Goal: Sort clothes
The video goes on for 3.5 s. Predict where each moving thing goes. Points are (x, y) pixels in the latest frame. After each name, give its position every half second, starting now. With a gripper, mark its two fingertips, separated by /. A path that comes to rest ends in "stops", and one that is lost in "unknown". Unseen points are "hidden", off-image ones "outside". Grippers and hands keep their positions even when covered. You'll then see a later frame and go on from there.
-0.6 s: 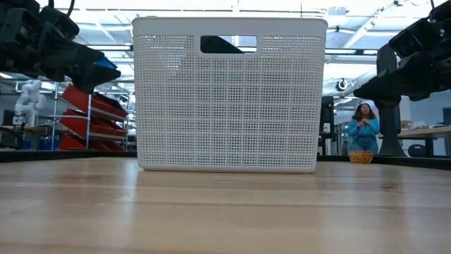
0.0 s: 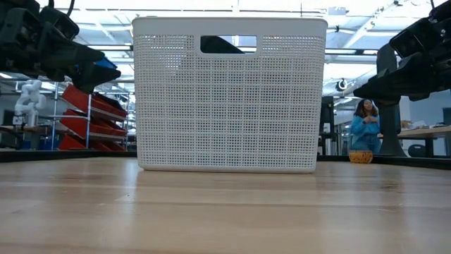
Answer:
right gripper: (354, 92)/(354, 94) (355, 82)/(354, 84) (356, 72)/(355, 74) (356, 66)/(355, 68) stops

